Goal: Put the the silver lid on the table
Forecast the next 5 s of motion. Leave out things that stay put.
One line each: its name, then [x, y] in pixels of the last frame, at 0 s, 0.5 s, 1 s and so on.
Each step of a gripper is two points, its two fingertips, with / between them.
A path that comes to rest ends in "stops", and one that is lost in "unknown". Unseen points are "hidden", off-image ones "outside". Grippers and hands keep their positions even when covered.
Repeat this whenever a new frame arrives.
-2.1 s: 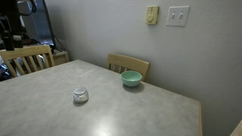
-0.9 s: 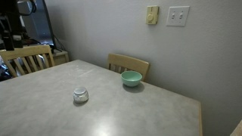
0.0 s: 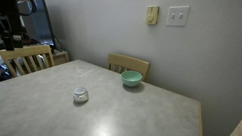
black robot gripper: [10, 49]/[19, 46] [10, 49]/[19, 46] [10, 49]/[19, 46] [10, 49]/[19, 46] [10, 49]/[19, 46] [11, 49]/[20, 46] [21, 45]/[31, 43] [26, 44]/[37, 42] [44, 44]/[55, 43] [54, 46]/[65, 47] [56, 46]/[67, 48]

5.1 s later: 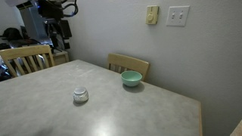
black robot gripper: [56, 46]/[67, 48] [59, 52]/[70, 55] [61, 54]/[73, 57] [66, 52]/[77, 58] [71, 57]/[82, 66] [74, 61]/[83, 70] [76, 64]/[85, 74] [81, 72]/[89, 81] [85, 78]/[90, 87] [87, 81]/[88, 90] [88, 82]/[86, 91]

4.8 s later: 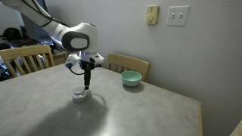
black robot gripper: [88, 82]/[87, 90] [89, 84]/[86, 92] [84, 84]/[79, 92] [81, 82]/[74, 91] [82, 83]/[74, 92] [85, 84]/[76, 93] [84, 87]/[75, 96] [82, 89]/[73, 98] [81, 90]/[73, 98] [81, 89]/[74, 97] [81, 88]/[74, 95]

